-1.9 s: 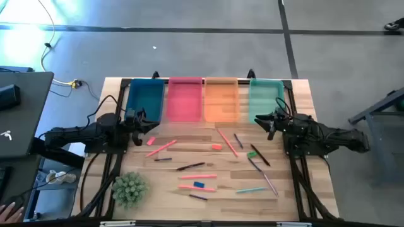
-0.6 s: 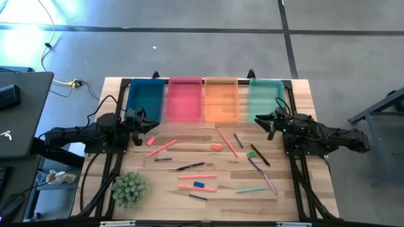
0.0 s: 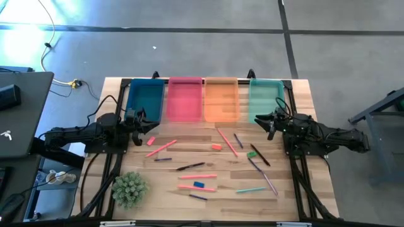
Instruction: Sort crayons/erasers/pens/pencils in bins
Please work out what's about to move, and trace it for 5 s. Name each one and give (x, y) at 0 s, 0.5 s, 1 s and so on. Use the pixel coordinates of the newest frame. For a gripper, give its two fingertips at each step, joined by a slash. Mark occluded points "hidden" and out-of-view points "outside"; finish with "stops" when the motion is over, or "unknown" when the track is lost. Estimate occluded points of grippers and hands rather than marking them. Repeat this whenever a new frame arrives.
robot's right gripper: (254, 120)/(255, 117) (254, 120)/(255, 117) (254, 120)/(255, 117) (254, 119)/(255, 117) (256, 116)/(256, 115) (260, 117)/(261, 116) (258, 135)/(261, 133) (259, 150)/(262, 148) (260, 155)/(263, 152) (263, 160)/(267, 157) (263, 161)/(266, 158)

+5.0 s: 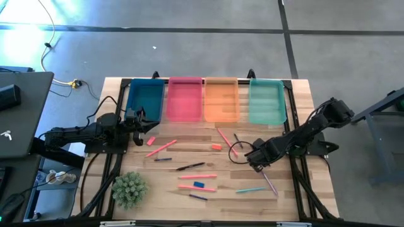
black pen: (260, 155) (260, 155) (260, 155) (259, 155) (259, 152) (254, 137) (258, 107) (263, 92) (262, 95) (261, 103) (262, 106)
robot's left gripper: (160, 123)/(160, 123) (160, 123)/(160, 123) (160, 123)/(160, 123) (160, 123)/(160, 123) (160, 123)/(160, 123) (159, 123)/(159, 123) (159, 122)/(159, 122) (159, 115)/(159, 118) (155, 109)/(155, 112) (151, 103)/(152, 108) (157, 106)/(159, 111)
robot's right gripper: (263, 161)/(266, 158) (262, 161)/(266, 158) (262, 162)/(265, 159) (264, 161)/(265, 160) (266, 158)/(266, 158) (256, 144)/(256, 144) (258, 110)/(258, 110) (263, 94)/(263, 94) (263, 102)/(263, 102) (262, 109)/(262, 109) (262, 113)/(263, 112)

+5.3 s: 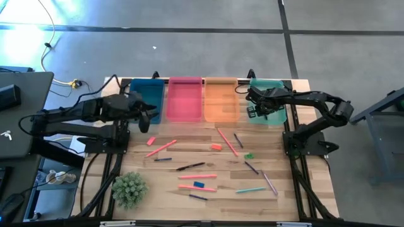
pink pencil: (161, 148) (161, 148) (161, 148) (161, 148) (161, 148) (161, 148) (161, 149) (163, 151) (163, 149) (161, 125) (149, 101)
robot's left gripper: (158, 108)/(160, 113) (161, 125)/(163, 130) (165, 131)/(168, 135) (172, 134)/(175, 138) (172, 136)/(176, 140) (172, 138)/(176, 142) (173, 141)/(175, 145) (174, 142)/(174, 143) (178, 139)/(179, 139) (175, 111)/(175, 111) (153, 82)/(154, 82)
robot's right gripper: (261, 113)/(264, 112) (262, 110)/(266, 109) (263, 104)/(267, 103) (264, 102)/(269, 101) (264, 102)/(269, 101) (264, 102)/(269, 101) (264, 102)/(269, 101) (263, 102)/(267, 100) (259, 101)/(263, 99) (257, 103)/(261, 101) (255, 99)/(259, 97)

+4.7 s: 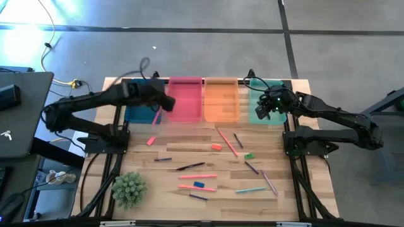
pink pencil: (158, 111) (147, 99) (148, 102) (148, 102) (148, 102) (144, 101) (140, 100) (136, 101) stops
robot's left gripper: (165, 95)/(166, 95) (152, 84)/(153, 84) (155, 91)/(156, 92) (155, 92)/(156, 92) (155, 92)/(156, 93) (154, 91)/(157, 93) (158, 88)/(162, 90) stops
robot's right gripper: (257, 103)/(261, 100) (255, 98)/(259, 97) (252, 98)/(255, 96) (243, 99)/(246, 97) (239, 115)/(242, 112) (245, 127)/(248, 124) (250, 131)/(253, 127) (252, 143)/(254, 139) (252, 152)/(252, 146) (249, 161)/(248, 153) (250, 162)/(249, 154)

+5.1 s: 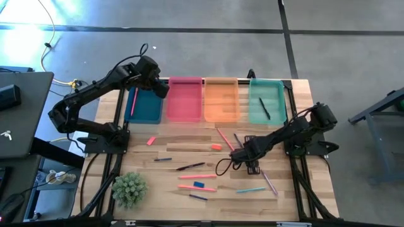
robot's left gripper: (158, 85)/(162, 87) (158, 85)/(162, 87) (158, 86)/(161, 88) (162, 88)/(166, 91) (167, 86)/(170, 89) (169, 84)/(172, 87) (170, 84)/(173, 86) (172, 87)/(175, 90) (176, 93)/(179, 96) (174, 106)/(177, 109) (169, 115)/(172, 118)
robot's right gripper: (250, 161)/(249, 154) (249, 156)/(249, 156) (247, 154)/(247, 154) (228, 128)/(228, 128) (221, 97)/(221, 97) (229, 75)/(229, 75) (223, 88)/(223, 88) (220, 101)/(220, 101) (220, 104)/(220, 104) (219, 105)/(220, 104) (214, 100)/(217, 97)

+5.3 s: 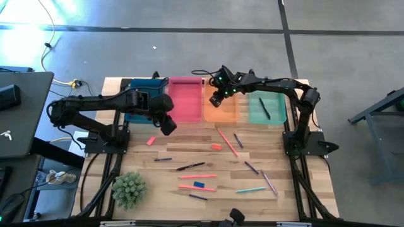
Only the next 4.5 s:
robot's left gripper: (169, 118)/(171, 122) (168, 124)/(170, 128) (168, 131)/(170, 136) (167, 137)/(170, 144) (174, 139)/(177, 145) (171, 147)/(173, 154) (164, 155)/(166, 163) (162, 155)/(163, 163) (157, 156)/(159, 164) (158, 156)/(159, 162)
robot's right gripper: (213, 97)/(216, 95) (216, 102)/(219, 100) (223, 106)/(226, 103) (238, 108)/(241, 105) (248, 111)/(251, 107) (259, 114)/(262, 110) (264, 121)/(267, 118) (261, 120)/(264, 117) stops

